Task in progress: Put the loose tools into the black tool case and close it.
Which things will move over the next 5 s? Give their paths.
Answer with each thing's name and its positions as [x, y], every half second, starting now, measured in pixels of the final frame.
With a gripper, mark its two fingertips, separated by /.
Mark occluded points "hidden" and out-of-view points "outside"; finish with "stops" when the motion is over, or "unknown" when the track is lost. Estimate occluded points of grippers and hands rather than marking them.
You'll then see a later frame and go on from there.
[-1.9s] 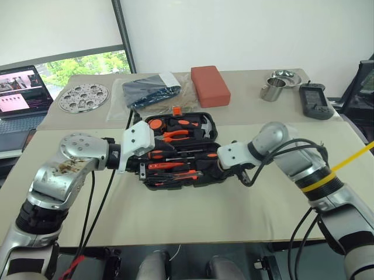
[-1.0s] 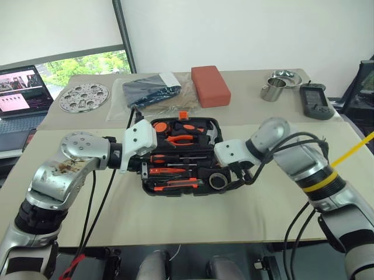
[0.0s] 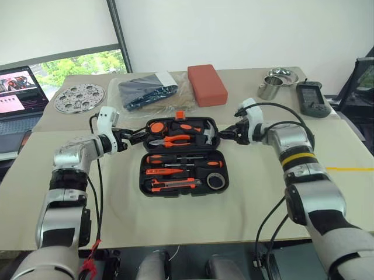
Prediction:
black tool case: [183, 158] [183, 158] [182, 155] [182, 152] [182, 153] [182, 168] [181, 181] [179, 181] [179, 180] [180, 174] [180, 170]
left gripper: [148, 134]/[147, 137] [155, 138]/[154, 141] [156, 136]/[154, 140] [152, 134]/[151, 138] [146, 135]/[146, 140] [140, 145]/[140, 157] [138, 146]/[141, 167] [144, 120]/[153, 142] [157, 131]/[164, 151] [150, 136]/[158, 153] [156, 143]/[163, 162]
right gripper: [217, 133]/[217, 136] [212, 135]/[212, 139] [211, 135]/[211, 138] [214, 134]/[214, 137] [222, 139]/[221, 142] [229, 157]/[228, 165] [232, 184]/[232, 201] [227, 220]/[230, 243] [199, 211]/[198, 214] [201, 193]/[200, 195] [212, 175]/[210, 178]

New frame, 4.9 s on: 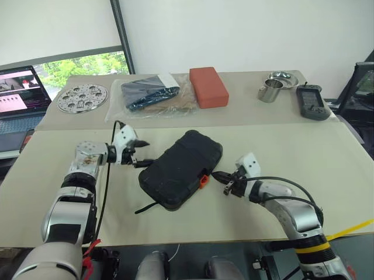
left gripper: [150, 144]/[158, 162] [177, 141]/[183, 165] [187, 151]/[188, 176] stops
right gripper: [212, 173]/[211, 175] [213, 183]/[206, 191] [207, 180]/[199, 188] [204, 179]/[198, 187] [206, 179]/[199, 188] [208, 179]/[201, 187] [209, 177]/[202, 185] [208, 174]/[201, 183] [206, 169]/[197, 180] [213, 171]/[206, 182] [210, 181]/[209, 184]

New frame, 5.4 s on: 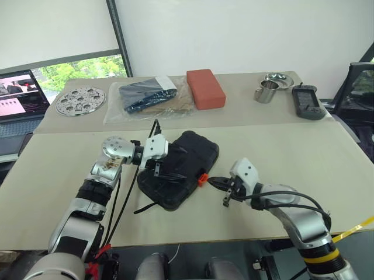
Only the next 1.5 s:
left gripper: [188, 152]/[186, 177] [183, 151]/[184, 175] [178, 149]/[182, 172] [158, 149]/[168, 170]
right gripper: [208, 179]/[207, 181] [210, 176]/[207, 179] [211, 172]/[207, 178] [224, 162]/[214, 175]

